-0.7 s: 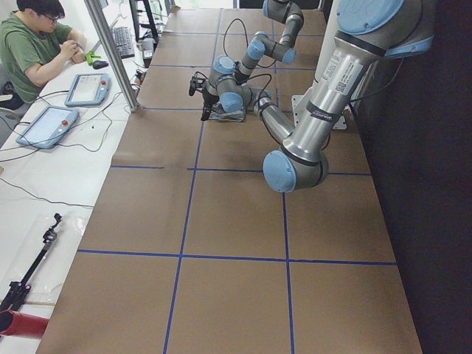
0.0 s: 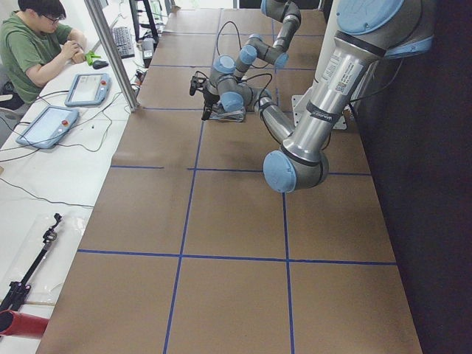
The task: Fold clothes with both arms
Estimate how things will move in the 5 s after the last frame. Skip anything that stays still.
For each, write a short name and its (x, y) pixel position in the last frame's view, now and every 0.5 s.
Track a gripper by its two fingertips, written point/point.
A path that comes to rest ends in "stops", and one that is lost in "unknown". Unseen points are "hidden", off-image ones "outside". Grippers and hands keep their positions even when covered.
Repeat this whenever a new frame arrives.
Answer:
robot's left gripper: (203, 120)/(206, 105) (204, 119)/(206, 104) (205, 119)/(207, 105) (206, 121)/(208, 107) (201, 118)/(202, 106) (204, 118)/(205, 107) (200, 128)/(202, 117) (186, 133)/(189, 122) (186, 133)/(190, 121) (185, 138)/(193, 126) (175, 173)/(188, 159)
robot's right gripper: (226, 98)/(226, 85) (205, 92)/(207, 79) (194, 85)/(196, 72) (193, 76)/(195, 66) (195, 70)/(196, 60) (195, 70)/(196, 60) (195, 70)/(196, 60) (196, 70)/(197, 60) (196, 69)/(197, 59) (197, 47)/(196, 37) (214, 24)/(210, 16)

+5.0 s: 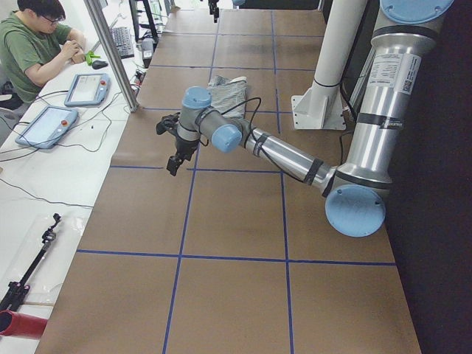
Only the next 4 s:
robot's left gripper: (175, 174)/(188, 160) (175, 219)/(186, 199) (191, 244)/(200, 219) (195, 243)/(204, 218) (218, 250)/(226, 225) stops
robot's right gripper: (215, 23)/(211, 16) (235, 17)/(233, 10) (243, 12)/(242, 6) stops

